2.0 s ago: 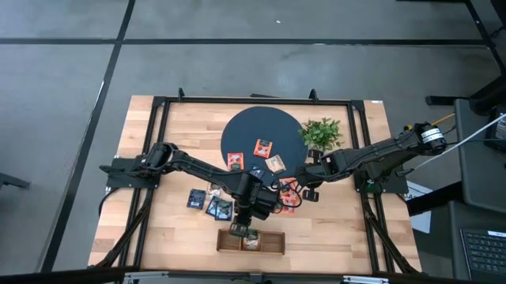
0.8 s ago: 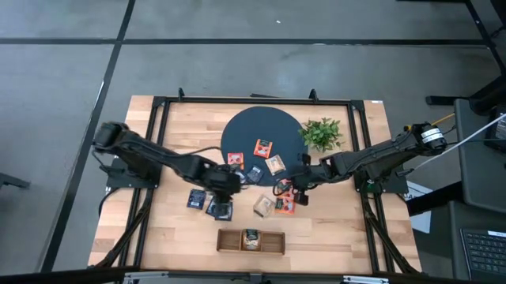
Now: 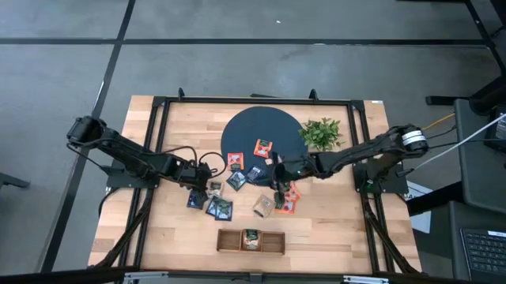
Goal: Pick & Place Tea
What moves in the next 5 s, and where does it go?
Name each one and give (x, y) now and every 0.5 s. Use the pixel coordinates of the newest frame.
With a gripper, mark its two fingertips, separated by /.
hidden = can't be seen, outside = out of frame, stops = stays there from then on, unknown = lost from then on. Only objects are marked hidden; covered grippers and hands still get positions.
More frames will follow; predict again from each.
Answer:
beige tea packet: (214, 189) (214, 189) (220, 188) (226, 186) (231, 183) (233, 181) (237, 183) stops
dark teal tea packet: (236, 181) (236, 181) (237, 181) (237, 181) (238, 180) (239, 180) (241, 183) (243, 185) stops
robot's left gripper: (206, 186)/(207, 189) (209, 190)/(210, 193) (211, 190)/(212, 193) (219, 186)/(220, 189) (224, 183)/(226, 186) (227, 179)/(229, 182) (230, 176)/(232, 179) (232, 180)/(233, 183) stops
robot's right gripper: (254, 183)/(254, 180) (243, 181)/(243, 177) (245, 181)/(245, 177) (244, 180)/(246, 171) (243, 186)/(245, 179) (242, 186)/(245, 179) (241, 183)/(244, 177) (240, 183)/(243, 177) (248, 181)/(251, 174) stops

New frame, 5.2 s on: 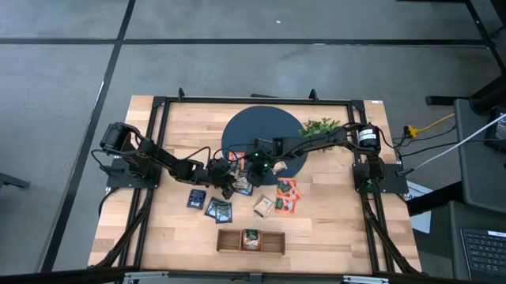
beige tea packet: (240, 181) (240, 183) (241, 183) (242, 183) (243, 183) (244, 183) (244, 183) (244, 183) (246, 183) (252, 189) (253, 196)
robot's left gripper: (233, 179)/(235, 182) (236, 177)/(237, 179) (236, 175)/(238, 178) (236, 176)/(238, 178) (238, 176)/(240, 180) (238, 173)/(242, 181) (239, 176)/(241, 180) (240, 178)/(240, 178) (242, 178)/(242, 178) (249, 186)/(249, 186) (249, 196)/(249, 196)
robot's right gripper: (247, 178)/(250, 171) (246, 177)/(248, 172) (247, 175)/(247, 174) (247, 175)/(247, 174) (248, 175)/(248, 174) (247, 174)/(248, 174) (245, 173)/(245, 172) (245, 174)/(245, 173) (246, 179)/(246, 178) (249, 185)/(249, 183) (265, 188)/(265, 186)

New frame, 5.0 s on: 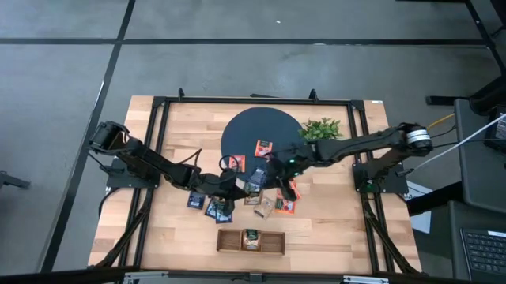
beige tea packet: (253, 196) (256, 211) (254, 230) (255, 237) (251, 236) stops
robot's left gripper: (249, 196)/(249, 196) (251, 210)/(251, 210) (249, 227)/(249, 227) (250, 233)/(250, 233) (247, 233)/(247, 233) (248, 230)/(248, 233) (254, 212)/(255, 217) (260, 188)/(261, 193) (261, 184)/(262, 189) stops
robot's right gripper: (265, 188)/(265, 186) (277, 182)/(277, 181) (279, 185)/(279, 184) (279, 187)/(279, 186) (279, 187)/(279, 186) (279, 187)/(279, 186) (280, 189)/(280, 187) (285, 173)/(286, 169) (282, 173)/(284, 164) (276, 169)/(278, 160) (277, 170)/(279, 161)

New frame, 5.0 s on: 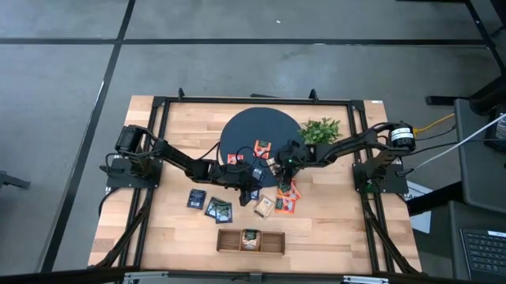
beige tea packet: (276, 165) (276, 166) (274, 169) (272, 171) (270, 174) (269, 178) (268, 179) (267, 180) (266, 180) (265, 179) (267, 173)
robot's left gripper: (261, 183)/(262, 188) (261, 183)/(262, 188) (261, 183)/(262, 188) (264, 179)/(264, 185) (262, 175)/(261, 181) (261, 172)/(260, 177) (262, 176)/(262, 176) (262, 176)/(262, 176) (256, 187)/(256, 187) (256, 179)/(256, 179) (263, 173)/(263, 173)
robot's right gripper: (277, 170)/(279, 161) (278, 168)/(280, 163) (277, 166)/(278, 165) (274, 167)/(274, 167) (271, 172)/(271, 172) (269, 175)/(269, 175) (269, 177)/(269, 176) (269, 177)/(269, 176) (269, 178)/(268, 171) (272, 186)/(270, 178) (273, 176)/(273, 169)

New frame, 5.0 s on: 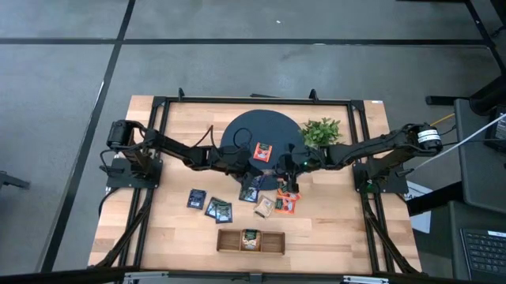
beige tea packet: (267, 173) (267, 174) (266, 175) (266, 176) (266, 176) (266, 175) (262, 173) (256, 168) (257, 165) (258, 166) (259, 171)
robot's left gripper: (263, 173)/(263, 173) (263, 177)/(263, 177) (263, 177)/(264, 181) (270, 170)/(271, 178) (273, 167)/(273, 174) (273, 174)/(273, 174) (267, 180)/(267, 180) (251, 166)/(251, 166) (252, 158)/(252, 158) (257, 160)/(257, 160) (260, 164)/(260, 166)
robot's right gripper: (273, 176)/(273, 169) (273, 173)/(273, 173) (275, 177)/(275, 177) (274, 178)/(274, 178) (271, 179)/(271, 179) (270, 179)/(270, 178) (273, 186)/(272, 181) (262, 178)/(261, 172) (260, 173)/(259, 167) (259, 169)/(259, 168) (261, 173)/(261, 173)

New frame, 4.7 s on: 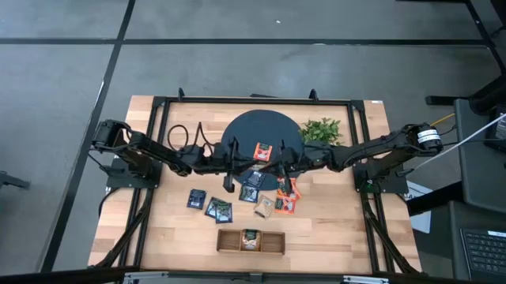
beige tea packet: (258, 166) (260, 174) (262, 175) (263, 176) (261, 183) (256, 197) (252, 213) (250, 230) (250, 236) stops
robot's left gripper: (258, 161)/(258, 161) (260, 165)/(260, 169) (268, 169)/(268, 176) (269, 172)/(268, 174) (267, 178)/(267, 178) (261, 193)/(261, 194) (256, 205)/(256, 205) (255, 225)/(255, 225) (255, 234)/(255, 234) (255, 232)/(255, 233) (256, 225)/(257, 230)
robot's right gripper: (260, 170)/(259, 170) (264, 178)/(264, 177) (266, 180)/(266, 180) (267, 181)/(267, 181) (268, 185)/(268, 183) (273, 195)/(272, 189) (277, 198)/(277, 192) (279, 194)/(280, 188) stops

